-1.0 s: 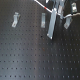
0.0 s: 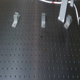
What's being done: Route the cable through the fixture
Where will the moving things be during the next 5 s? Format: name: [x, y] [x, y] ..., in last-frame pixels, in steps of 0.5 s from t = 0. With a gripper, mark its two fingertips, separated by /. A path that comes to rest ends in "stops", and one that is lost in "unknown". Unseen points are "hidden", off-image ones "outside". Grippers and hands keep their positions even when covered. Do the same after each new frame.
white cable with colored marks: [66, 2] [65, 3] [62, 5] [60, 7] [59, 11] [60, 10] [62, 6] [61, 6] [61, 9] [61, 8] [62, 7]
robot gripper: [72, 7]/[73, 5] [71, 8]/[72, 6] [64, 10]/[65, 8] [63, 12]/[64, 10] [64, 18]/[65, 16] [64, 16]/[65, 14] [65, 12]/[65, 10] [64, 12]/[65, 11] [65, 15]/[66, 14] [66, 14]/[67, 13] [67, 13]/[68, 12]

